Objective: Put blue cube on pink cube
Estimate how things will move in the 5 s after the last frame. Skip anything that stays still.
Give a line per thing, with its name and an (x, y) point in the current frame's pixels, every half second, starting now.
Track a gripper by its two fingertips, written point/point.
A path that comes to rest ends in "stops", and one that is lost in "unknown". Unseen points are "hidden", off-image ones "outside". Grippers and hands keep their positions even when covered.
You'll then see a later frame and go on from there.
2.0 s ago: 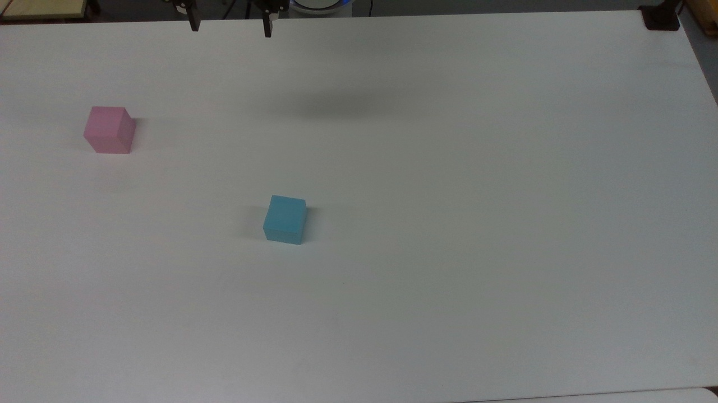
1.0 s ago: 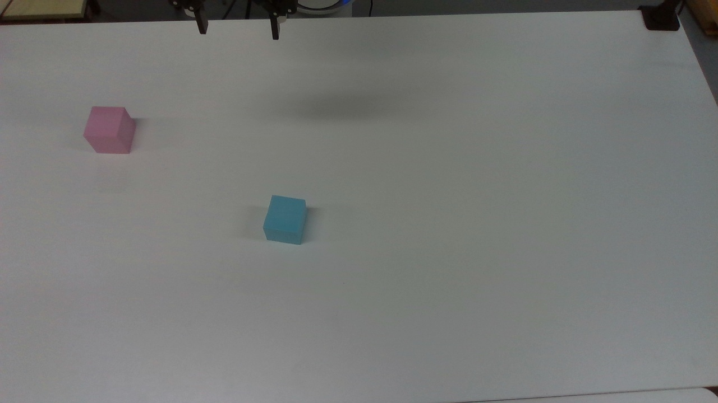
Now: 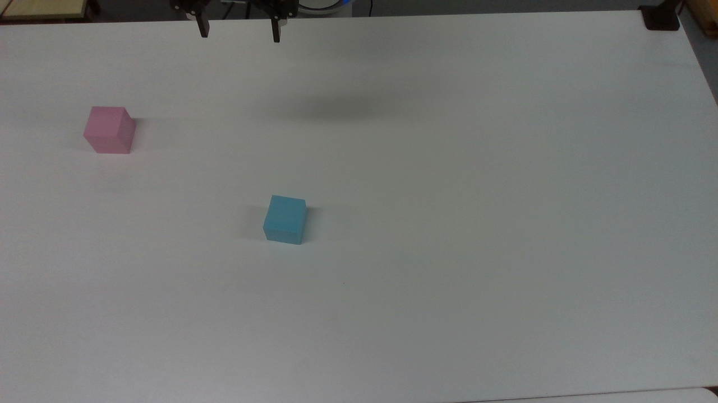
blue cube: (285, 219) (285, 219) (285, 219) (285, 219) (285, 219) (285, 219) (285, 219) (285, 219) (285, 219) (283, 220) (274, 203)
gripper: (209, 34)/(273, 38) (209, 35)/(274, 38) (214, 30)/(278, 33) (229, 61)/(291, 62) (255, 132)/(312, 136) (266, 183)/(319, 191) (262, 198)/(314, 207) (261, 205)/(311, 214) (262, 208)/(311, 217) (266, 213)/(302, 220) (264, 204)/(294, 212)

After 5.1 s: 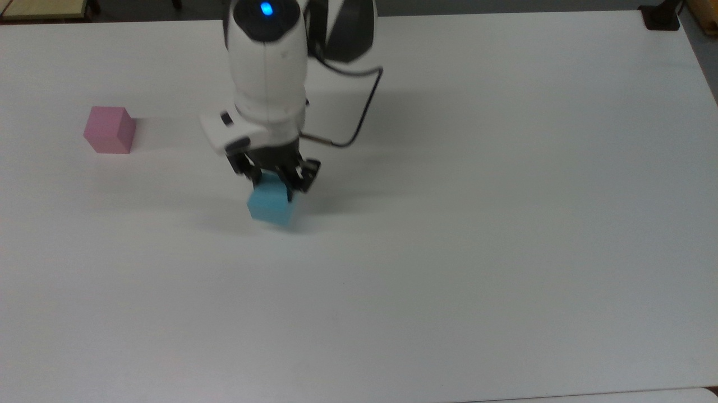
blue cube: (271, 199) (226, 106) (187, 70) (134, 65) (102, 85) (87, 104) (87, 107) (93, 110) stops
gripper: (258, 188)/(287, 197) (206, 84)/(237, 96) (180, 61)/(212, 71) (120, 54)/(152, 61) (83, 74)/(112, 82) (75, 98)/(103, 106) (74, 100)/(102, 108) (80, 105)/(108, 112) (68, 100)/(117, 110) (65, 95)/(116, 105) (98, 10)/(153, 23)

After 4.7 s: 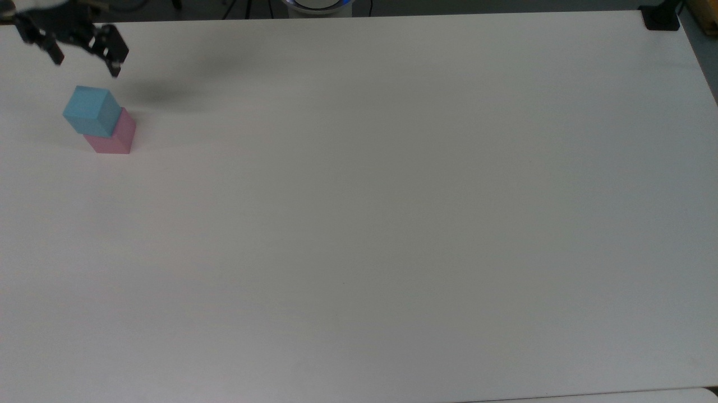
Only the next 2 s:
gripper: (63, 65)/(115, 76) outside outside outside/(251, 5) (183, 1)/(247, 6)

